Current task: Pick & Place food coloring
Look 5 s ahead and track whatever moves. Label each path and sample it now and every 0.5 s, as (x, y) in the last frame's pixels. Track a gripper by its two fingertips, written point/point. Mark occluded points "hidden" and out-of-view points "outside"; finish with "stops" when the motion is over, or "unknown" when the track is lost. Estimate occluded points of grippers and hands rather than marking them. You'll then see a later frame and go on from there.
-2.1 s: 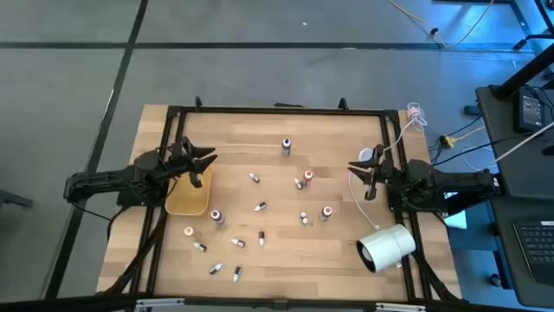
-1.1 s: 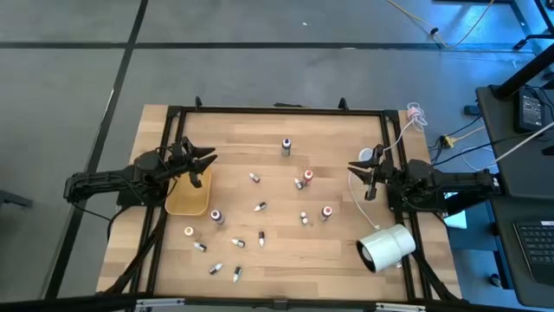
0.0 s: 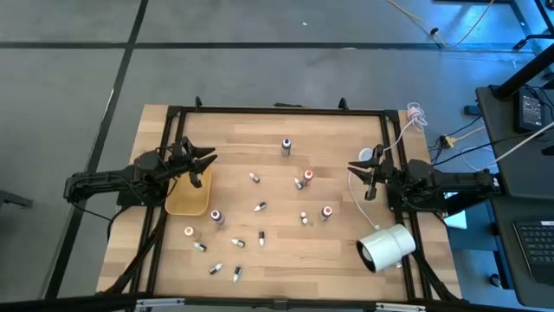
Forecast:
robot's left gripper: (216, 150)/(218, 156) (216, 150)/(218, 156) (216, 150)/(218, 156) (216, 150)/(218, 156) (216, 150)/(218, 156) (217, 152)/(219, 164) (218, 154)/(218, 167) (232, 166)/(233, 180) (225, 193)/(229, 206) (218, 206)/(223, 219) (217, 208)/(222, 222)

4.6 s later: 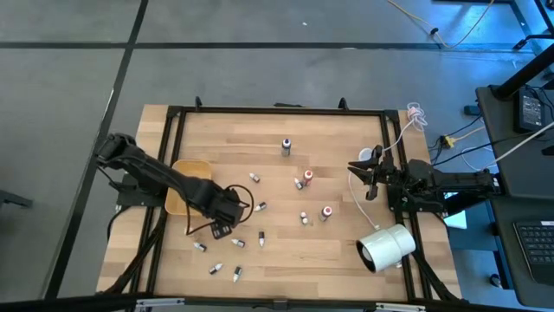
robot's left gripper: (217, 207)/(222, 220) (217, 209)/(221, 221) (218, 212)/(220, 218) (218, 213)/(219, 218) (219, 212)/(220, 217) (218, 209)/(220, 221) (211, 212)/(215, 224) (208, 214)/(211, 223) (210, 213)/(212, 221) (203, 195)/(208, 203) (183, 175)/(190, 181)

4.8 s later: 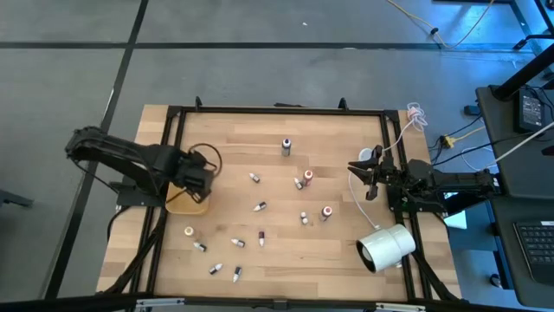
large purple food coloring bottle: hidden (184, 177) hidden hidden hidden hidden hidden hidden hidden (205, 171) (205, 171)
robot's left gripper: (189, 178)/(196, 184) (182, 168)/(189, 173) (182, 166)/(189, 171) (182, 166)/(190, 171) (182, 164)/(191, 169) (191, 166)/(199, 170) (192, 166)/(200, 170) (201, 167)/(209, 171) (200, 166)/(210, 171) (194, 157)/(205, 164) (204, 186)/(205, 200)

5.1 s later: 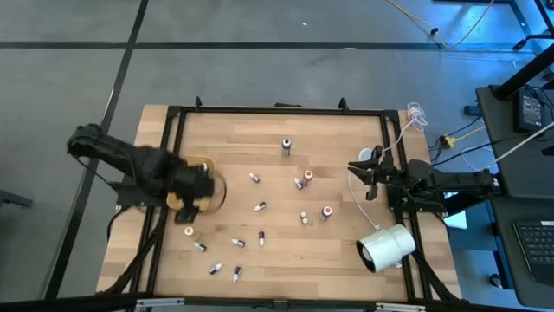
robot's left gripper: (204, 199)/(201, 214) (200, 223)/(194, 238) (201, 219)/(195, 234) (201, 225)/(197, 241) (198, 222)/(195, 237) (196, 224)/(193, 239) (192, 227)/(189, 241) (192, 227)/(190, 241) (194, 226)/(191, 239) (194, 228)/(192, 237) (202, 208)/(205, 217)

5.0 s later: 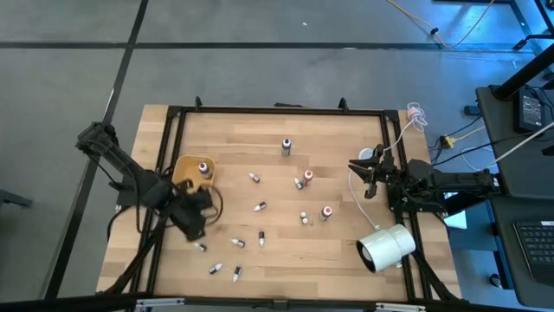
robot's left gripper: (202, 208)/(205, 217) (195, 180)/(200, 187) (198, 174)/(204, 180) (203, 177)/(210, 182) (201, 177)/(209, 183) (199, 172)/(207, 178) (224, 148)/(229, 156) (261, 150)/(263, 160) (265, 154)/(268, 163) (266, 158)/(268, 168) (266, 168)/(265, 178)

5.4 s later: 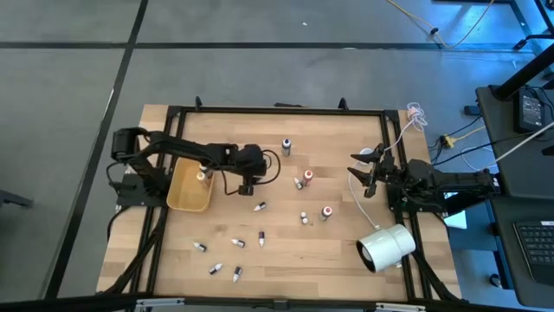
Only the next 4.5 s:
small dark food coloring bottle: (255, 178) hidden hidden hidden hidden hidden (195, 202) stops
robot's left gripper: (262, 170)/(260, 178) (255, 177)/(254, 184) (252, 180)/(252, 184) (212, 190)/(214, 193) (198, 197)/(201, 200) (197, 197)/(201, 201) (229, 195)/(231, 201) (257, 196)/(259, 205) (258, 196)/(262, 207) (259, 200)/(261, 208)

